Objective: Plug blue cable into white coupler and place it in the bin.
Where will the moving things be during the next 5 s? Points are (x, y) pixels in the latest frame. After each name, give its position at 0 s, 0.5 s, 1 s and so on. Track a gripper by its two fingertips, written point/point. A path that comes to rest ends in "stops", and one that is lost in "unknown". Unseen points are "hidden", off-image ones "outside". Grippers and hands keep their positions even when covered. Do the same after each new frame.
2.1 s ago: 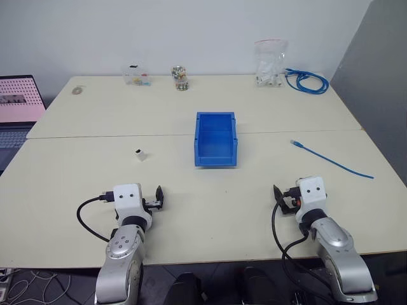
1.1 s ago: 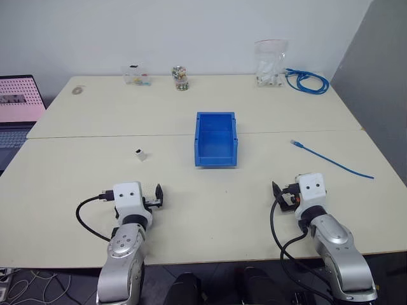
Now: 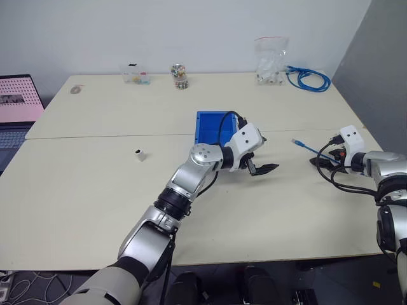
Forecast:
short blue ethernet cable: (332, 161) (330, 162) (327, 162) (280, 177) (221, 215) (224, 216) (227, 216) (225, 216) (224, 215) (238, 202) (276, 161)
left gripper: (267, 139)/(279, 165) (265, 141)/(278, 166) (266, 142)/(279, 166) (203, 177)/(219, 200) (142, 241)/(176, 257) (154, 207)/(176, 230) (168, 180)/(175, 211) (189, 199)/(182, 226) (183, 203)/(179, 216) (193, 202)/(192, 206) (229, 196)/(229, 198)
right gripper: (309, 160)/(328, 152) (314, 159)/(326, 154) (321, 158)/(322, 156) (270, 171)/(271, 169) (213, 214)/(212, 212) (232, 214)/(233, 203) (253, 213)/(257, 194) (257, 220)/(268, 200) (259, 216)/(272, 198) (251, 201)/(261, 187) (234, 194)/(238, 189)

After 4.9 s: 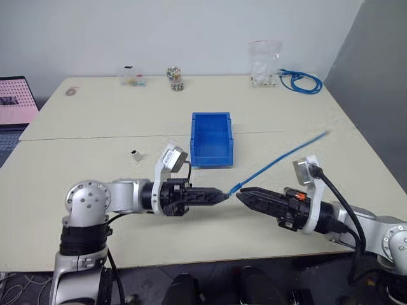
short blue ethernet cable: (275, 161) (277, 159) (280, 157) (288, 149) (291, 132) (291, 132) (294, 133) (298, 134) (281, 139) (264, 149) (254, 157)
small white coupler: (136, 156) (141, 154) (140, 154) (140, 154) (147, 151) hidden hidden (133, 153) (191, 186) (216, 202) (226, 209)
left gripper: (228, 195)/(228, 198) (230, 198)/(230, 200) (232, 196)/(232, 199) (194, 201)/(201, 219) (122, 168)/(155, 166) (142, 154)/(160, 149) (137, 153)/(150, 151) (131, 152)/(139, 153) (192, 184)/(196, 191) (218, 200)/(221, 210) (229, 206)/(230, 218)
right gripper: (236, 194)/(240, 189) (226, 193)/(229, 190) (230, 190)/(231, 188) (240, 180)/(240, 178) (243, 165)/(244, 163) (244, 166)/(245, 164) (246, 167)/(247, 165) (248, 168)/(248, 166) (238, 179)/(239, 175) (227, 195)/(229, 190) (223, 204)/(224, 199)

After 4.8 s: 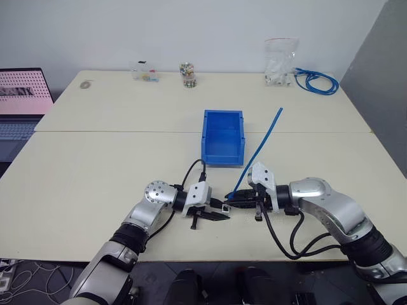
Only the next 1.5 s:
short blue ethernet cable: (256, 154) (251, 163) (245, 166) (244, 152)
left gripper: (229, 206)/(230, 218) (228, 207)/(230, 219) (227, 205)/(229, 218) (226, 192)/(229, 210)
right gripper: (223, 202)/(225, 196) (222, 208)/(223, 202) (220, 210)/(221, 204) (219, 202)/(220, 197)

